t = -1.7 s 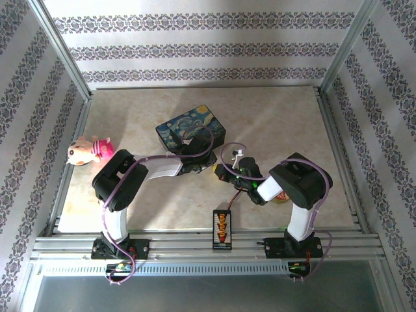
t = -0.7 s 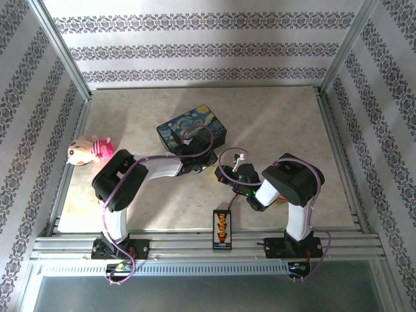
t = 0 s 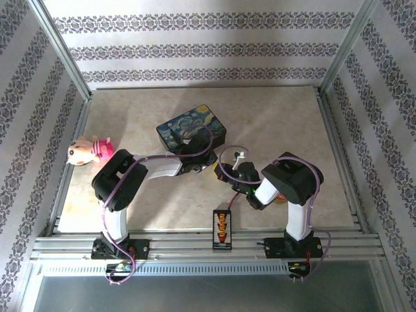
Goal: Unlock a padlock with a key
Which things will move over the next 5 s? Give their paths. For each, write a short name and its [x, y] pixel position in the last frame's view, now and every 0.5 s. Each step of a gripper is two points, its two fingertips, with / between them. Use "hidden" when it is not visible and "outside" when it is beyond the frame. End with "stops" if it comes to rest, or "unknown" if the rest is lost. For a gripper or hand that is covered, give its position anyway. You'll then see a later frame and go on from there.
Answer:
robot's right gripper: [215, 163]/[215, 163] [215, 162]/[215, 162] [214, 161]/[214, 161] [214, 161]/[214, 161] [214, 160]/[214, 160] [214, 160]/[214, 160] [213, 157]/[213, 157] [213, 155]/[213, 155] [211, 155]/[213, 156] [214, 155]/[216, 156] [220, 165]/[221, 165]

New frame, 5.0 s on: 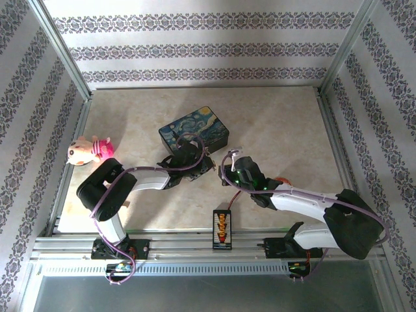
robot's right gripper: [220, 165]/[222, 165] [215, 169]/[217, 169] [212, 170]/[216, 168] [212, 170]/[216, 168] [212, 171]/[216, 168] [215, 168]/[215, 168] [215, 168]/[215, 168] [215, 169]/[215, 169] [214, 168]/[214, 169] [220, 159]/[224, 159] [220, 171]/[224, 169]

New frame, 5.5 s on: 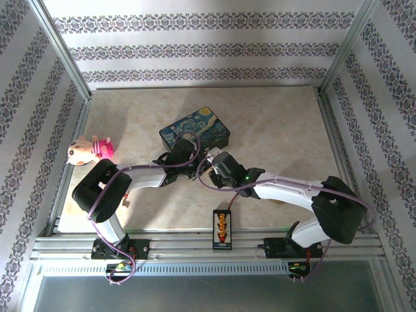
robot's right gripper: [212, 170]/[217, 166] [209, 170]/[213, 166] [210, 168]/[214, 165] [210, 168]/[213, 166] [211, 168]/[213, 167] [208, 166]/[211, 164] [209, 165]/[209, 165] [211, 165]/[211, 165] [212, 165]/[212, 165] [211, 164]/[211, 164] [213, 162]/[213, 162]

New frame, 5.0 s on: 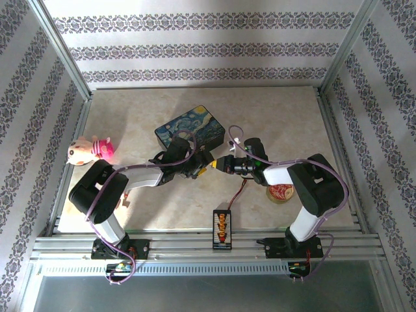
small metal key: [211, 168] [211, 167] [207, 172] [206, 169] [205, 168] [205, 168] [205, 168] [204, 168] [203, 168] [202, 169] [201, 171]
robot's left gripper: [209, 168]/[216, 160] [200, 170]/[214, 157] [185, 160]/[202, 151] [183, 160]/[201, 151] [181, 160]/[198, 151] [165, 145]/[187, 138] [159, 146]/[181, 142] [157, 148]/[180, 144] [157, 148]/[180, 144] [157, 148]/[179, 144] [154, 152]/[176, 148]
robot's right gripper: [213, 162]/[213, 162] [213, 161]/[213, 161] [208, 167]/[208, 167] [207, 164]/[207, 164] [209, 159]/[211, 160] [205, 155]/[210, 155] [205, 157]/[208, 157] [202, 157]/[205, 157] [202, 157]/[202, 157] [205, 155]/[205, 155] [201, 161]/[201, 161]

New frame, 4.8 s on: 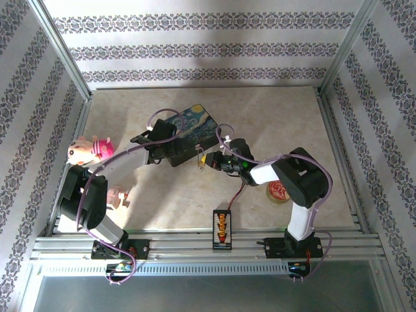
Starry Night tin box: [187, 135] [189, 137] [192, 139] [194, 141] stops
small brass padlock: [200, 159] [200, 163] [199, 166] [199, 168] [202, 166] [203, 164] [206, 164] [209, 164] [210, 164] stops
small metal key: [202, 170] [201, 174] [201, 178] [200, 180] [201, 176] [202, 174] [204, 174] [209, 175] [208, 175] [207, 172] hidden
robot's left gripper: [155, 150]/[177, 146] [154, 153]/[177, 149] [153, 157]/[175, 153] [154, 156]/[177, 152] [159, 155]/[181, 151] [161, 156]/[182, 152] [158, 154]/[180, 149] [159, 153]/[182, 151] [160, 153]/[183, 151] [163, 155]/[185, 153] [163, 155]/[185, 154]
robot's right gripper: [203, 157]/[203, 157] [201, 168]/[201, 168] [202, 169]/[202, 169] [203, 168]/[203, 168] [206, 164]/[206, 164] [207, 162]/[207, 162] [209, 163]/[209, 163] [212, 163]/[212, 163] [213, 162]/[213, 162] [212, 159]/[212, 159] [213, 158]/[214, 158]

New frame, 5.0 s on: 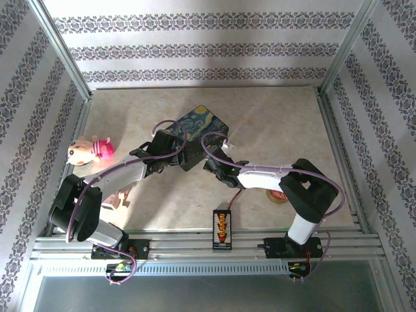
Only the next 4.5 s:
robot's right gripper: [213, 158]/[214, 158] [215, 160]/[221, 162] [210, 163]/[220, 161] [208, 166]/[219, 162] [212, 166]/[216, 164] [211, 168]/[215, 167] [208, 166]/[211, 166] [208, 162]/[210, 163] [208, 159]/[209, 161] [210, 156]/[211, 157]

